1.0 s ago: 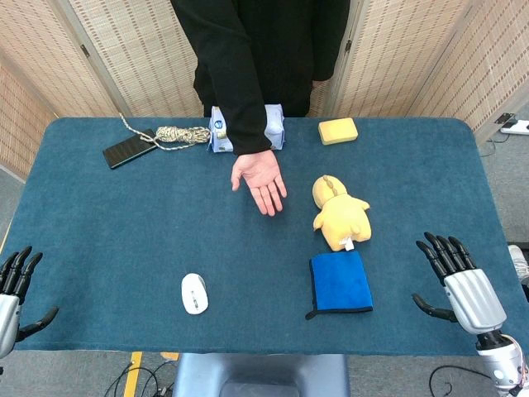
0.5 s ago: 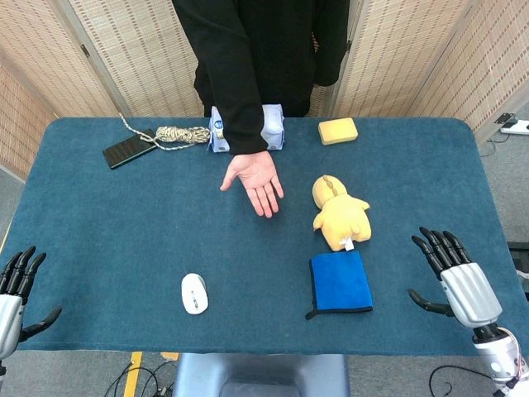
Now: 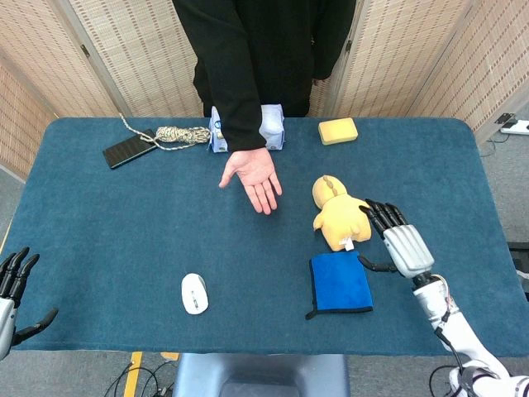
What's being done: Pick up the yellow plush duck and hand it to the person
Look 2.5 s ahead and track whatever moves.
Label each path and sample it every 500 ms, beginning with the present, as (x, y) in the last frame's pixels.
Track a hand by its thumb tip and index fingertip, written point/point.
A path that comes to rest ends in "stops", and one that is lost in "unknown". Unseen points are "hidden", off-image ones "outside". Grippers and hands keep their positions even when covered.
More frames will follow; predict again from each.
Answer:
yellow plush duck: (341, 213) (341, 213) (341, 213) (333, 197) (295, 183) (271, 177)
right robot hand: (359, 257)/(360, 207) (345, 245)/(347, 198) (348, 234)/(349, 200) (341, 220)/(343, 186) (301, 206)/(303, 171) (286, 207)/(287, 161)
person's hand: (221, 186)/(259, 212) (217, 179)/(255, 206) (215, 178)/(253, 204) (218, 179)/(254, 205) (230, 178)/(257, 201) (240, 174)/(259, 197)

